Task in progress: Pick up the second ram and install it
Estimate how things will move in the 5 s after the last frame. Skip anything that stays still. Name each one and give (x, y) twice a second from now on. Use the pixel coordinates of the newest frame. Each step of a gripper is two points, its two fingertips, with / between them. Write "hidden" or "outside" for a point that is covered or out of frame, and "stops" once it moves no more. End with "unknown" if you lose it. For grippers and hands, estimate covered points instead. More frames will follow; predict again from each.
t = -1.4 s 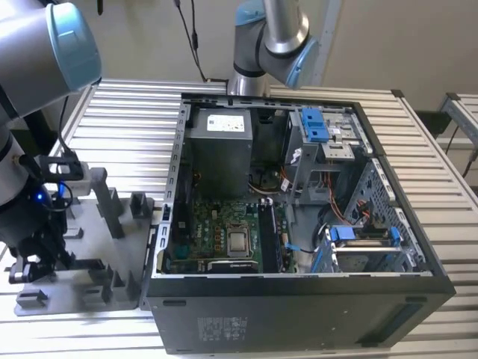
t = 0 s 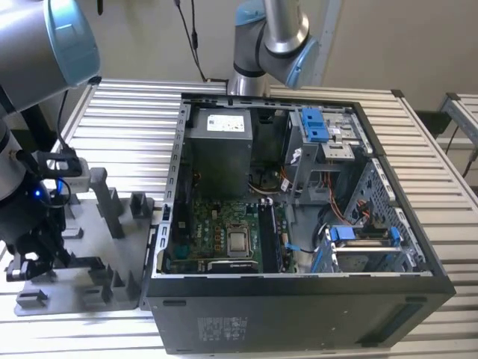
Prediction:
RAM stick: (67, 264) (67, 263) (66, 263) (66, 262) (66, 262) (65, 261) (65, 260) (64, 259) (63, 258) stops
black robot gripper: (64, 266)/(66, 262) (64, 265)/(66, 261) (64, 264)/(66, 261) (63, 264)/(65, 260) (63, 263)/(65, 260) (62, 262)/(65, 259) (62, 262)/(64, 258) (61, 260)/(63, 257) (60, 259)/(63, 255) stops

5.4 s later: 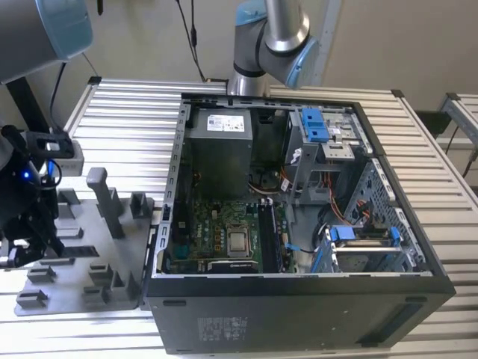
RAM stick: (61, 253) (60, 252) (59, 251) (59, 250) (58, 250) (58, 249) (57, 248) (56, 247) (55, 245) (53, 243) (52, 241)
black robot gripper: (58, 254)/(60, 251) (57, 253)/(59, 250) (56, 253)/(59, 249) (56, 252)/(58, 248) (55, 251)/(58, 248) (55, 250)/(57, 246) (54, 249)/(56, 246) (53, 248)/(55, 245) (52, 246)/(54, 243) (50, 245)/(52, 241) (49, 243)/(51, 239)

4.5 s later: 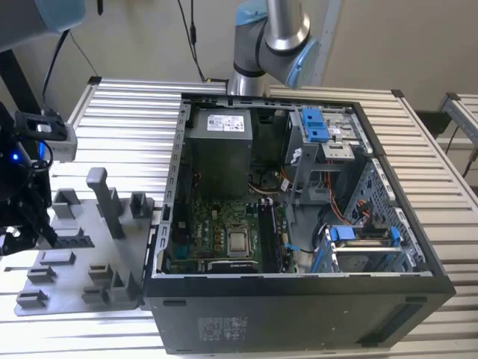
RAM stick: (53, 243) (52, 241) (51, 239) (50, 237) (49, 235) (47, 232) (45, 229) (43, 227) (42, 224) (40, 221) (38, 218)
black robot gripper: (50, 245)/(52, 241) (49, 243)/(51, 239) (47, 240)/(50, 237) (46, 238)/(48, 235) (45, 236)/(47, 233) (43, 234)/(45, 230) (41, 231)/(43, 227) (39, 228)/(41, 224) (37, 225)/(40, 222) (35, 223)/(38, 219) (33, 219)/(36, 216)

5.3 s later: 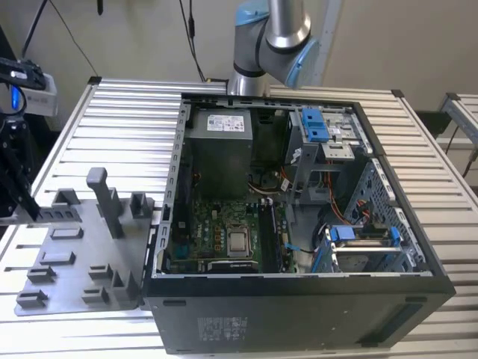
RAM stick: (37, 216) (35, 214) (34, 212) (32, 208) (29, 204) (26, 200) (22, 196) (19, 191) (15, 186) (11, 180) (6, 172)
black robot gripper: (32, 218)/(34, 214) (30, 215)/(33, 212) (29, 213)/(31, 209) (27, 210)/(29, 206) (24, 205)/(26, 202) (21, 201)/(23, 197) (17, 197)/(19, 194) (13, 193)/(16, 189) (10, 188)/(12, 184) (5, 182)/(8, 178) outside

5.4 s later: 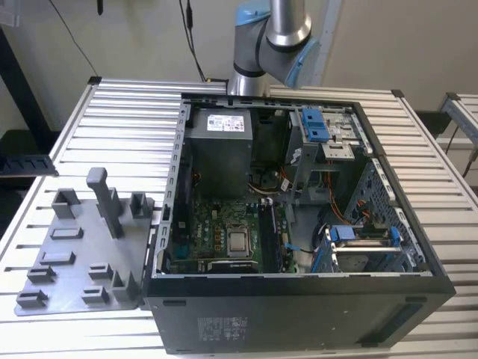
RAM stick: (2, 166) (1, 164) (1, 162) (3, 162) (9, 162) (17, 162) (28, 162) (37, 162) (46, 162) (56, 163) (63, 163)
black robot gripper: outside outside outside (1, 164)/(3, 159) (5, 164)/(7, 159) (13, 164)/(15, 159) (24, 164)/(26, 159) (34, 164)/(36, 159) (44, 164)/(46, 159) (53, 164)/(55, 160) (60, 165)/(62, 160)

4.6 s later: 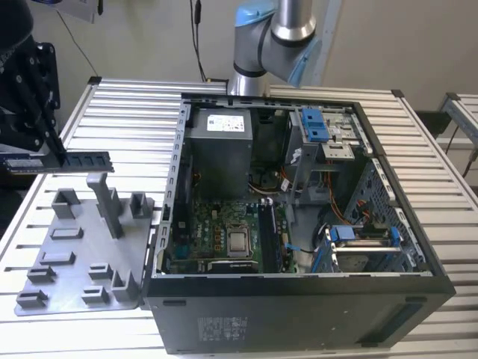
RAM stick: (58, 163) (64, 163) (72, 163) (81, 163) (91, 163) (101, 163) (111, 163) (121, 163) (129, 163) (138, 163) (146, 163)
black robot gripper: (55, 165)/(57, 160) (61, 165)/(63, 160) (69, 165)/(71, 160) (78, 165)/(80, 160) (88, 165)/(90, 160) (98, 165)/(101, 160) (109, 165)/(111, 160) (118, 165)/(119, 160) (127, 165)/(128, 160) (136, 165)/(137, 160) (145, 165)/(146, 160)

